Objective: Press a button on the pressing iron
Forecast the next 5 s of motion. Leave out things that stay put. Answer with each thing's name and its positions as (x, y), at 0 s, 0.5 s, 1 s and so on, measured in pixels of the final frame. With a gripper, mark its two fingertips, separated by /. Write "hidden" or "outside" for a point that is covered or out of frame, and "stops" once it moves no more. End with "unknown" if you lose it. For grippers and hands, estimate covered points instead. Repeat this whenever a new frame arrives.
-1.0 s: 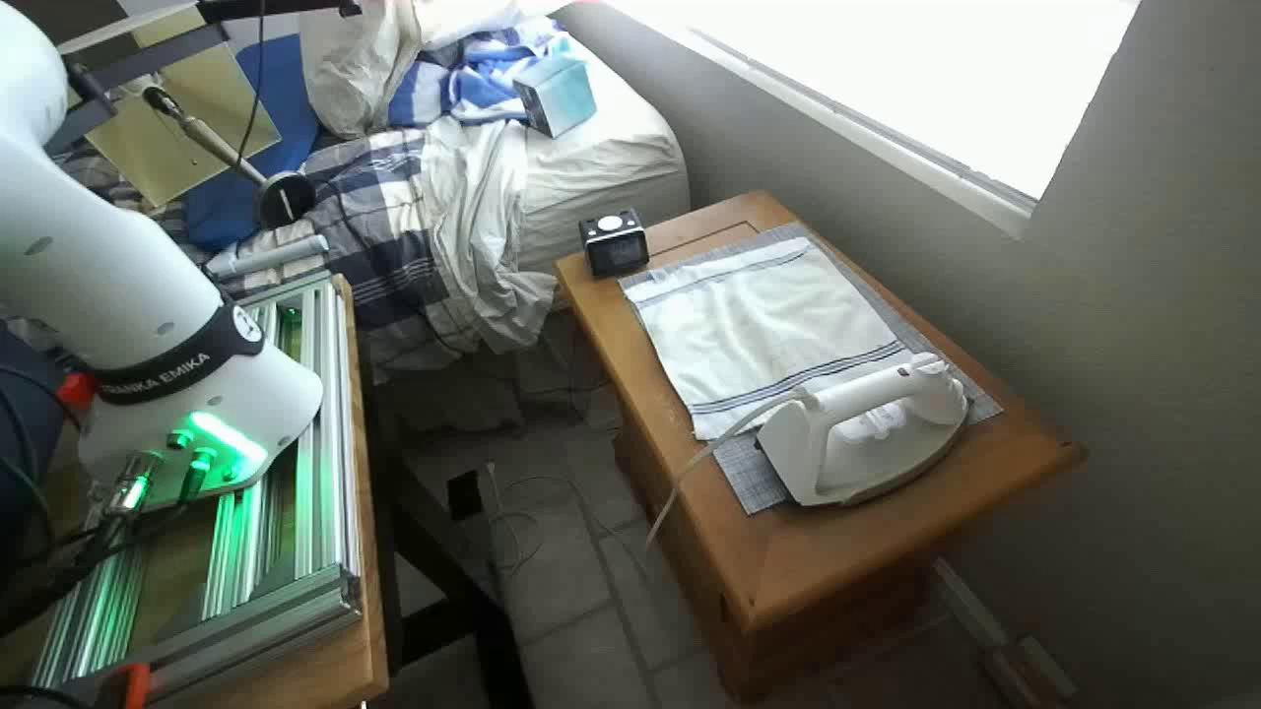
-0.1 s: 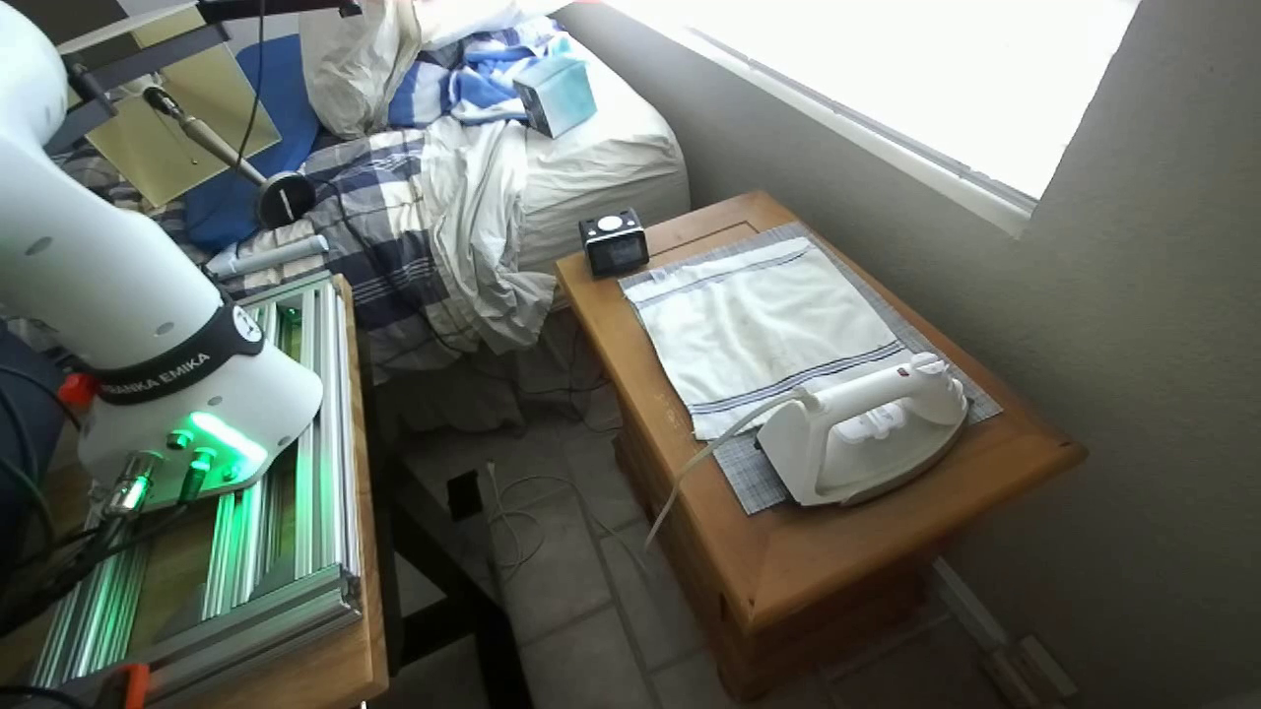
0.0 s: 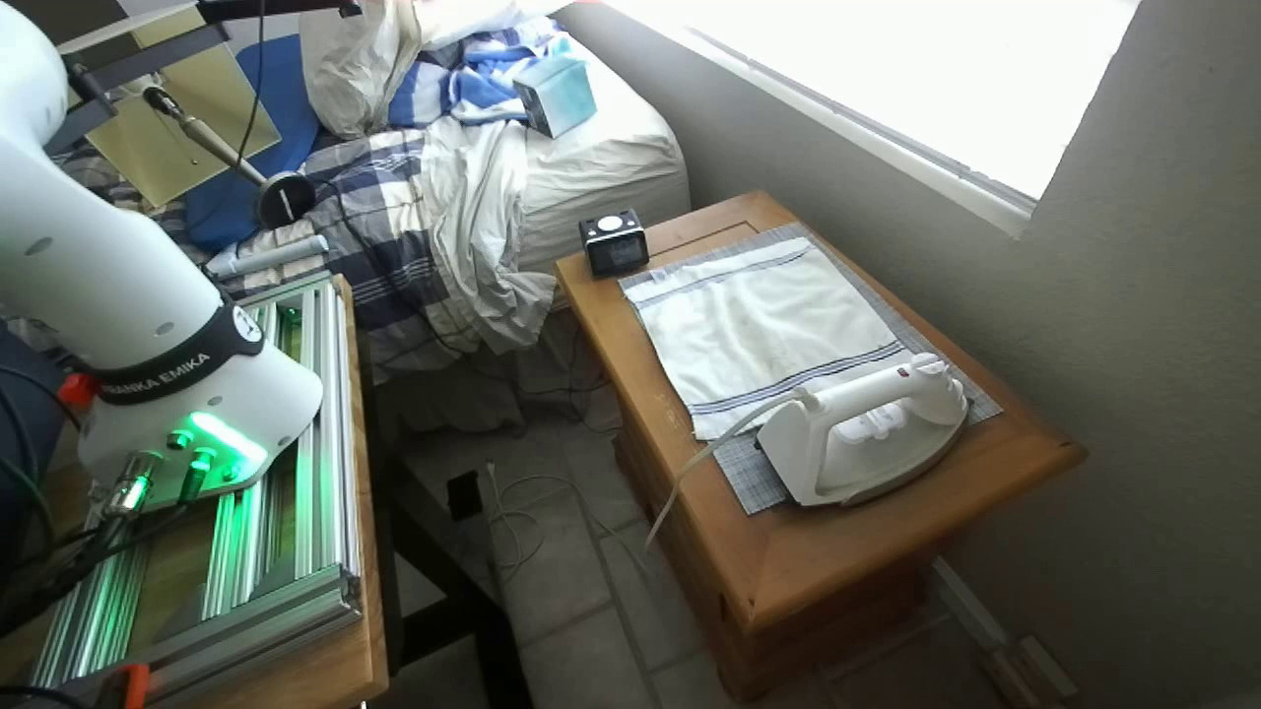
gripper: outside outside (854, 42)/(808, 3) (940, 165)/(888, 113) (974, 229)/(923, 167) (950, 257)/(903, 197) (931, 313)/(915, 283) (932, 338)/(932, 337) (939, 356)/(939, 356) (948, 372)/(948, 371) (934, 375)/(934, 374)

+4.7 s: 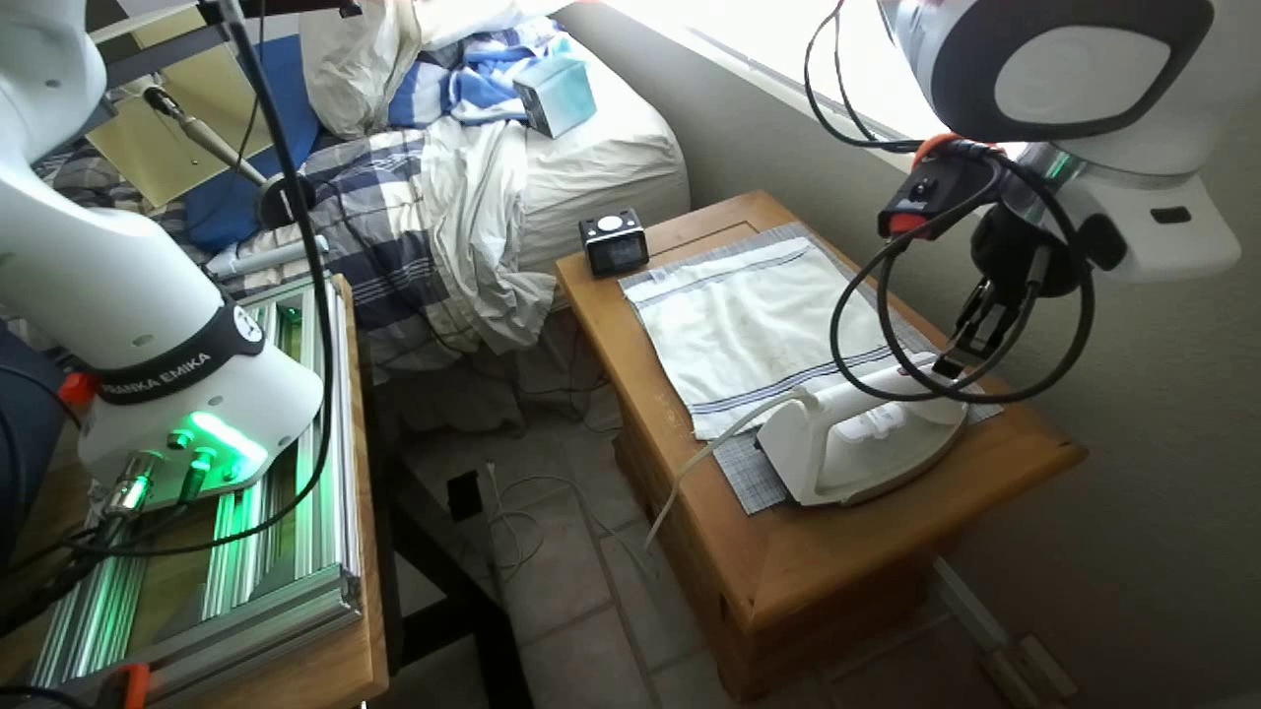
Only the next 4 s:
gripper: (942, 375)/(942, 374) (931, 375)/(931, 374) (932, 376)/(932, 375) (930, 380)/(930, 380) (931, 380)/(931, 379) (973, 360)/(973, 360) (1005, 291)/(1005, 272) (963, 225)/(932, 169) (859, 180)/(791, 119)

